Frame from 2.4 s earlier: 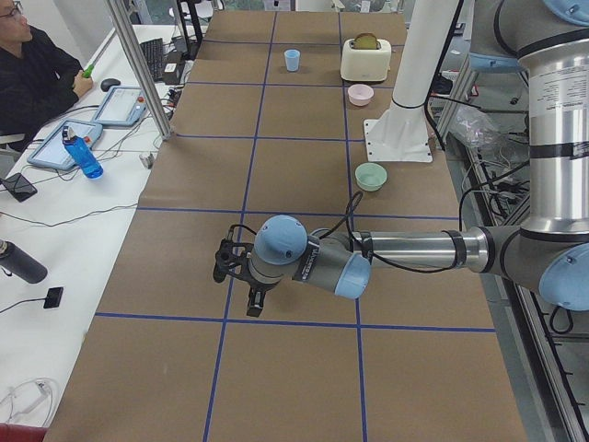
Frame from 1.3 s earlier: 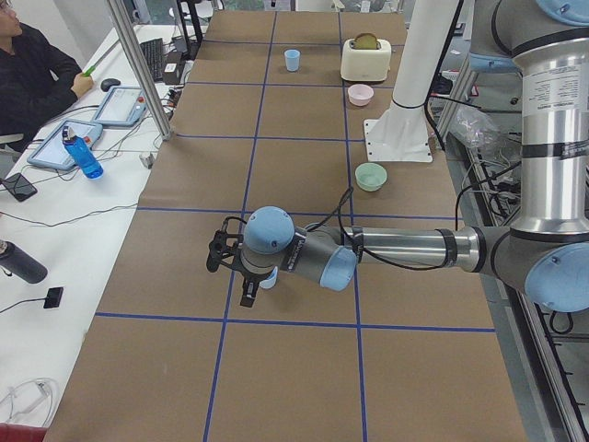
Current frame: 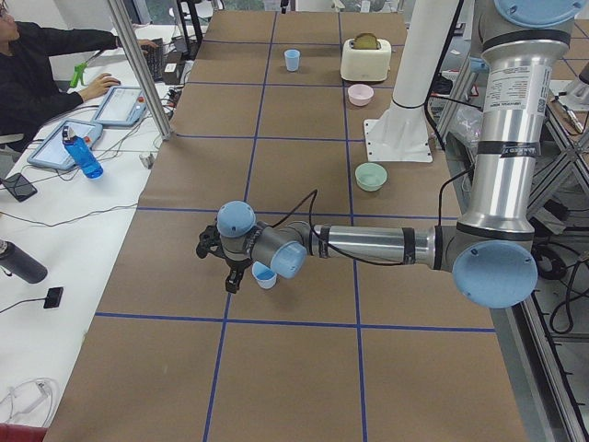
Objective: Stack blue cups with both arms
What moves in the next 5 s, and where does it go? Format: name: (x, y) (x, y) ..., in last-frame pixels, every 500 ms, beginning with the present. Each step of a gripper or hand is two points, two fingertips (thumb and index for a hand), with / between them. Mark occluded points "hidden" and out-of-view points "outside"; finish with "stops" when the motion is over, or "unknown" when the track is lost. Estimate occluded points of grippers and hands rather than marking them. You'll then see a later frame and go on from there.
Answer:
light blue cup: (265, 275) (265, 275) (265, 275) (265, 275) (265, 274) (263, 271) (255, 211) (271, 165) (283, 143) (288, 131) (288, 130)
hand on the right: (147, 48)/(158, 45) (147, 50)/(158, 48) (98, 44)/(100, 41) (53, 35)/(49, 28) (33, 26)/(27, 16) (33, 26)/(27, 16) (33, 27)/(27, 17) (32, 27)/(26, 17) (37, 44)/(33, 36) (51, 91)/(56, 88) outside
robot's left gripper: (237, 288)/(248, 261) (237, 288)/(249, 262) (246, 293)/(257, 267) (252, 293)/(263, 268) (257, 287)/(262, 276) (256, 268)/(256, 267) (249, 217)/(249, 216) (268, 170)/(268, 169) (282, 148)/(282, 147) (286, 138)/(286, 137) (287, 136)/(287, 135)
robot's right gripper: (283, 13)/(282, 7) (283, 12)/(282, 7) (283, 12)/(282, 7) (283, 13)/(281, 7) (282, 12)/(281, 7) (279, 15)/(278, 9) (276, 26)/(274, 20) (274, 34)/(274, 28) (277, 44)/(277, 38) (283, 50)/(282, 44) (289, 51)/(288, 46)

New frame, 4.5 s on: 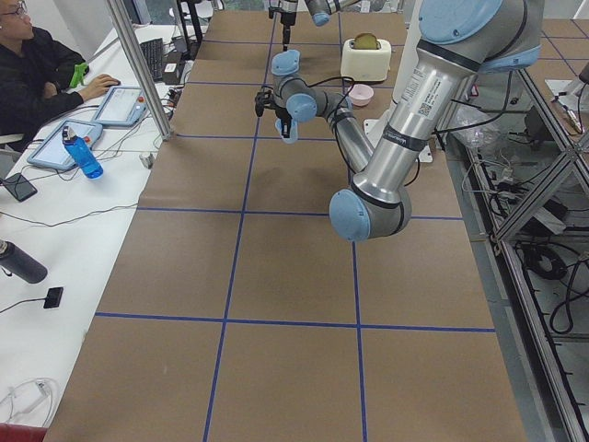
light blue cup: (292, 60) (292, 60) hidden hidden (280, 53) (272, 49) (266, 47) (265, 46) (264, 46) (268, 61) (274, 77)
robot's left gripper: (287, 138)/(287, 137) (287, 136)/(287, 135) (288, 136)/(288, 135) (288, 134)/(288, 133) (291, 130)/(291, 129) (291, 130)/(291, 129) (291, 134)/(291, 134) (292, 136)/(292, 135) (292, 135)/(293, 128) (277, 137)/(282, 119) (254, 153)/(262, 133)
robot's right gripper: (283, 50)/(283, 44) (289, 51)/(288, 46) (291, 54)/(290, 50) (291, 53)/(291, 53) (283, 47)/(283, 47) (270, 42)/(270, 41) (267, 41)/(267, 41) (266, 41)/(266, 40) (264, 39)/(264, 39) (264, 45)/(264, 45) (274, 74)/(274, 73)

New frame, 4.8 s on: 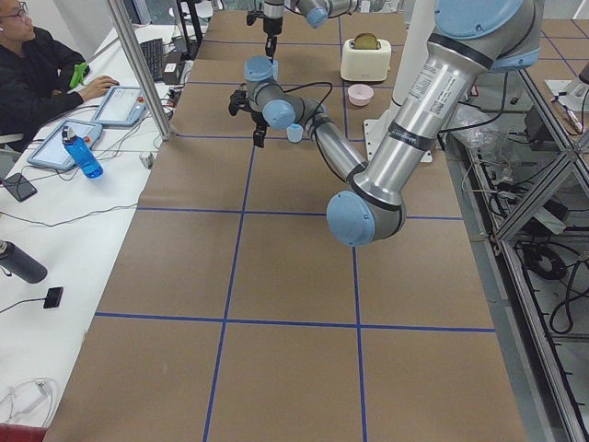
light blue cup: (271, 71) (279, 87) (287, 100) (291, 107) (294, 113) (294, 119) (294, 124) stops
robot's left gripper: (262, 146)/(269, 127) (242, 168)/(252, 146) (235, 183)/(247, 161) (236, 188)/(247, 165) (236, 189)/(248, 166) (236, 189)/(248, 167) (237, 190)/(248, 168) (234, 207)/(248, 184) (233, 228)/(248, 204) (232, 255)/(248, 228) (232, 279)/(249, 250)
robot's right gripper: (270, 64)/(270, 63) (282, 85)/(282, 85) (290, 96)/(290, 96) (293, 102)/(294, 102) (295, 105)/(295, 105) (295, 106)/(295, 105) (290, 105)/(292, 99) (267, 74)/(269, 64) (261, 36)/(260, 27) (268, 14)/(266, 5) (272, 9)/(270, 2)

